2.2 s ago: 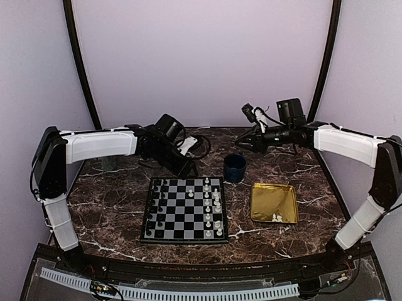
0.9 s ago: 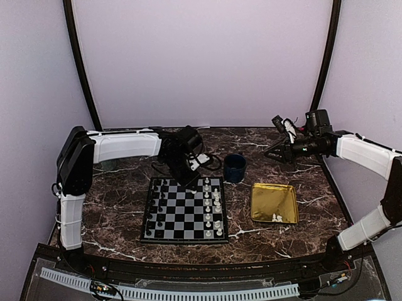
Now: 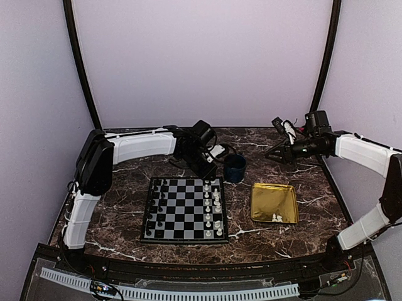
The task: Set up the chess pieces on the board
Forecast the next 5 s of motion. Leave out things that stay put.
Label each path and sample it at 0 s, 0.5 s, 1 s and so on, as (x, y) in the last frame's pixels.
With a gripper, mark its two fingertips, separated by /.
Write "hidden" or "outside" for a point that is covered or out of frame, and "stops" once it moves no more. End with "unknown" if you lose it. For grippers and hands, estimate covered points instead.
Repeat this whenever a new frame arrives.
white knight: (280, 219) (280, 219) (280, 219) (280, 219) (280, 219) (280, 218) (283, 216) (286, 213) (276, 200) (238, 178) (201, 176)
robot's left gripper: (212, 178)/(214, 179) (216, 178)/(218, 179) (215, 176)/(219, 179) (213, 175)/(217, 179) (216, 169)/(221, 174) (210, 175)/(215, 180) (210, 174)/(216, 179) (211, 174)/(217, 178) (211, 174)/(216, 178) (195, 156)/(202, 160) (167, 139)/(175, 141)
robot's right gripper: (266, 156)/(269, 152) (265, 159)/(268, 155) (265, 160)/(268, 156) (277, 175)/(280, 171) (281, 214)/(284, 209) (280, 221)/(283, 216) (283, 218)/(286, 213) (286, 216)/(288, 211) (280, 206)/(281, 204) (239, 171)/(239, 169) (188, 178)/(189, 176)

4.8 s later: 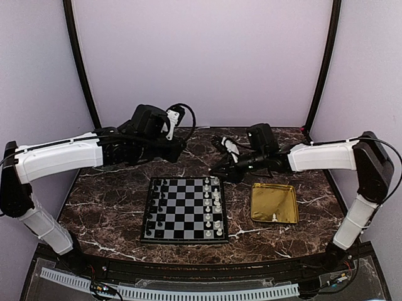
white knight: (210, 170) (190, 183) (188, 191) (188, 191) (188, 191) (190, 189) (197, 180) (203, 171) (207, 168) stops
robot's left gripper: (177, 142)/(185, 145) (166, 143)/(174, 145) (164, 147)/(173, 150) (179, 178)/(187, 181) (184, 185)/(192, 188) (184, 190)/(189, 193) (188, 190)/(191, 192) (198, 171)/(202, 174) (204, 170)/(207, 173) stops
robot's right gripper: (210, 173)/(210, 172) (182, 185)/(183, 184) (184, 182)/(186, 179) (226, 154)/(229, 150) (244, 162)/(248, 155) (244, 162)/(249, 154) (240, 142)/(245, 137) (223, 160)/(226, 161) (208, 164)/(210, 166) (207, 165)/(208, 166) (206, 169)/(207, 169)

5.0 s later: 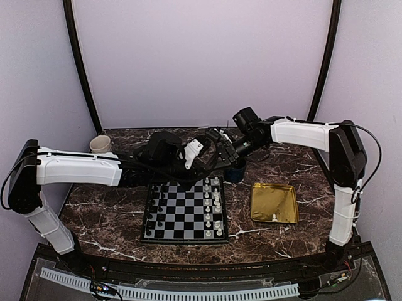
white knight: (207, 168) (210, 164) (217, 183) (216, 185) stops
robot's left gripper: (203, 169)/(206, 173) (190, 171)/(198, 179) (181, 169)/(190, 176) (182, 169)/(190, 176) (183, 172)/(191, 179) (183, 173)/(191, 180) (183, 172)/(191, 180) (184, 172)/(193, 179) (185, 173)/(194, 180) stops
robot's right gripper: (206, 169)/(207, 169) (211, 163)/(212, 162) (217, 182)/(218, 180) (218, 184)/(219, 183) (217, 186)/(218, 184) (215, 188)/(217, 185) (222, 174)/(225, 169) (274, 208)/(277, 203) (275, 218)/(279, 213) (273, 216)/(277, 212) (275, 219)/(279, 214)

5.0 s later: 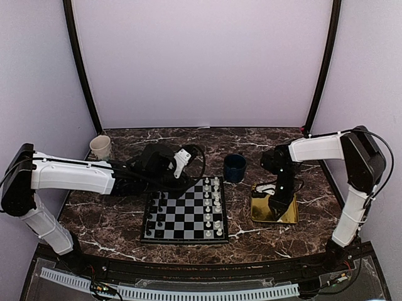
white bishop: (280, 218) (284, 219) (286, 219) (280, 222) (274, 225) (273, 225) stops
gold square tray: (274, 203) (274, 203) (274, 203) (272, 206) (269, 209) stops
robot's right gripper: (276, 219)/(280, 214) (282, 221)/(286, 213) (284, 220)/(289, 211) (280, 221)/(282, 217) (271, 221)/(273, 218) (270, 216)/(272, 213) (278, 216)/(277, 208) (276, 222)/(273, 213) (274, 228)/(270, 221) (275, 225)/(273, 221) (278, 220)/(275, 214)

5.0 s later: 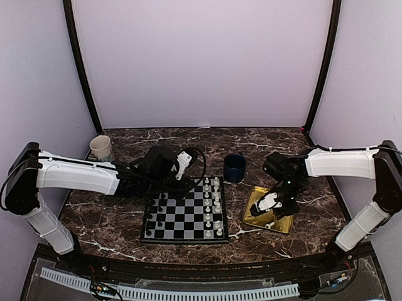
white bishop: (269, 225) (269, 225) (268, 224) hidden hidden hidden hidden hidden (181, 196) hidden hidden
robot's left gripper: (186, 179)/(195, 185) (185, 178)/(193, 184) (184, 178)/(193, 184) (176, 170)/(185, 176) (143, 161)/(153, 165) (140, 164)/(150, 167) (140, 165)/(150, 168) (149, 170)/(158, 174) (180, 178)/(188, 184) (178, 196)/(181, 205) (175, 200)/(178, 208)
robot's right gripper: (278, 219)/(275, 213) (275, 226)/(272, 219) (272, 224)/(271, 221) (261, 201)/(260, 198) (232, 193)/(229, 190) (219, 187)/(216, 184) (207, 189)/(203, 186) (205, 187)/(199, 181) (248, 168)/(246, 159) (259, 175)/(262, 151) (254, 178)/(255, 158)

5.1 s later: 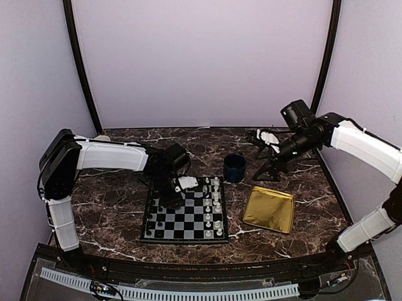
white bishop: hidden (177, 203) (183, 197) (192, 188) (201, 178) (203, 172) (202, 172) (202, 172) (208, 169) (218, 201) (223, 213)
robot's left gripper: (175, 200)/(177, 208) (170, 199)/(173, 207) (170, 203)/(172, 207) (184, 193)/(186, 197) (197, 179)/(200, 182) (200, 173)/(203, 177) (200, 173)/(203, 177) (200, 173)/(203, 176) (191, 170)/(200, 179) (155, 130)/(175, 141) (145, 138)/(165, 148)
robot's right gripper: (253, 179)/(255, 158) (252, 180)/(254, 161) (252, 178)/(253, 162) (245, 149)/(254, 132) (225, 163)/(229, 159) (207, 168)/(209, 167) (204, 169)/(205, 169) (203, 171)/(204, 172) (206, 170)/(207, 170) (220, 198)/(220, 196) (226, 213)/(226, 211)

